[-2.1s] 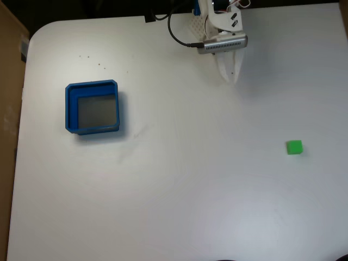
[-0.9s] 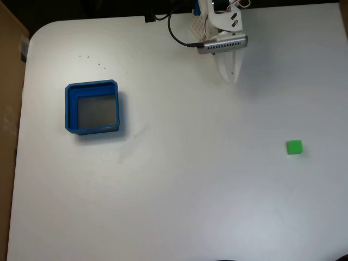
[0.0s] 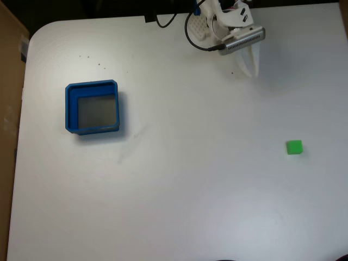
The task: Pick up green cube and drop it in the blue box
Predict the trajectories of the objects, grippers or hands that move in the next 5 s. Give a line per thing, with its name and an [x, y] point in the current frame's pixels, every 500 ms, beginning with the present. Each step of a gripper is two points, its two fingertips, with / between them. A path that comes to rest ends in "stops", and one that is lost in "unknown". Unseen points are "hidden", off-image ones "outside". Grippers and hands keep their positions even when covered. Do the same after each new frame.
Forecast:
white robot gripper: [251, 77]/[257, 77] [260, 85]/[267, 85] [270, 94]/[277, 94] [282, 104]/[289, 103] [295, 114]/[302, 112] [304, 119]/[311, 118] [301, 121]/[312, 119] [295, 122]/[312, 118] [291, 124]/[311, 119] [290, 129]/[309, 125] [290, 139]/[309, 135]

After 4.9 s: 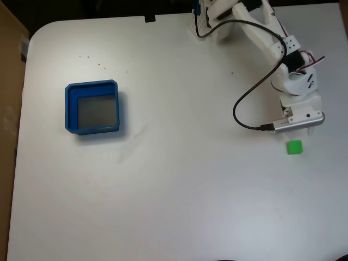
white robot gripper: [290, 139]/[310, 135] [287, 141]/[307, 138] [275, 144]/[297, 142] [280, 142]/[308, 137] [280, 148]/[307, 143] [281, 152]/[306, 147] [281, 152]/[306, 147] [281, 152]/[306, 147] [282, 152]/[306, 147] [285, 150]/[305, 147] [287, 148]/[302, 146]

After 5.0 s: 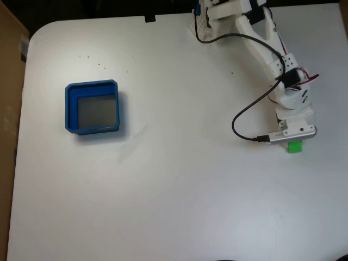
green cube: [294, 146] [285, 136] [256, 119] [179, 95] [125, 70] [110, 61] [109, 72] [94, 91] [93, 98] [94, 101] [99, 107]
white robot gripper: [287, 148]/[302, 146] [277, 136]/[294, 135] [248, 118]/[264, 118] [171, 94]/[187, 98] [118, 67]/[131, 76] [105, 58]/[115, 68] [104, 69]/[113, 79] [90, 87]/[99, 97] [88, 94]/[98, 104] [89, 97]/[99, 107] [88, 97]/[99, 108]

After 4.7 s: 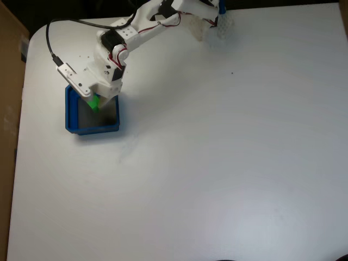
green cube: [94, 102] [102, 109] [109, 115] stops
white robot gripper: [89, 98]/[99, 108] [87, 96]/[99, 108] [84, 91]/[96, 105] [85, 72]/[96, 86] [102, 50]/[112, 61] [136, 33]/[140, 38] [145, 47]/[148, 52] [153, 61]/[157, 66] [191, 78]/[197, 81] [230, 82]/[237, 83] [232, 82]/[239, 83]

